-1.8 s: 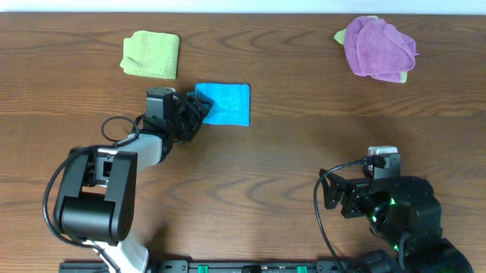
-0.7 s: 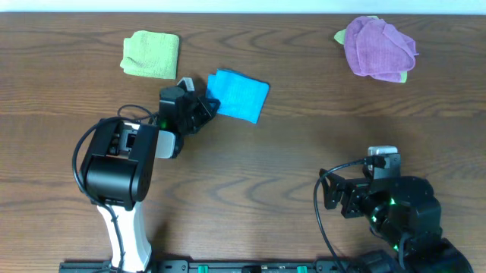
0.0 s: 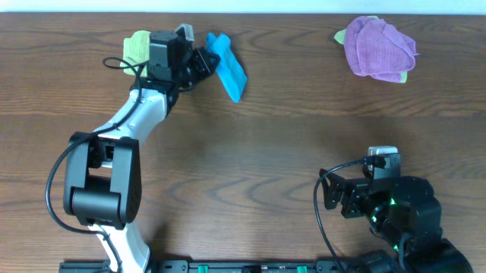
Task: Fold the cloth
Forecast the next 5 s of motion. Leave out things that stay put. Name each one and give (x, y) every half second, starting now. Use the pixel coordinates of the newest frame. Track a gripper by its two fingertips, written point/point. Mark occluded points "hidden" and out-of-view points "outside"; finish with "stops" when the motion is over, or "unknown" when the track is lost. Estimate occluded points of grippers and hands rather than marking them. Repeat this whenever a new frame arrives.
blue cloth: (227, 65) (196, 41) (181, 29) (171, 31) (163, 37) (159, 45) (156, 51) (154, 55) stops
robot's left gripper: (217, 57)/(217, 57) (185, 30)/(185, 29) (170, 15)/(171, 14) (163, 20)/(163, 19) (153, 33)/(154, 32) (139, 45)/(139, 45) (132, 53)/(135, 51) (107, 61)/(128, 48) (106, 64)/(132, 51) (107, 46)/(141, 33) (103, 66)/(141, 52)

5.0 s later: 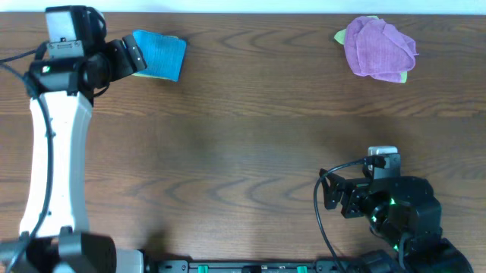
robot's left gripper: (103, 66)/(141, 52) (102, 80)/(142, 69) (109, 129)/(149, 121) (120, 167)/(160, 166) (125, 182)/(164, 185) (125, 191)/(163, 193) stops
robot's right gripper: (321, 171)/(360, 167) (321, 171)/(360, 167) (321, 171)/(360, 167) (321, 171)/(360, 167) (321, 171)/(360, 167) (321, 171)/(360, 167) (321, 171)/(360, 167) (321, 171)/(360, 167) (332, 176)/(371, 176) (334, 186)/(373, 185) (333, 188)/(371, 185)

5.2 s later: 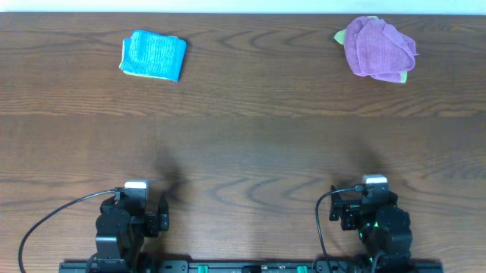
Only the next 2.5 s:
robot's left gripper: (125, 192)/(163, 195) (120, 194)/(158, 195) (111, 195)/(151, 194) stops

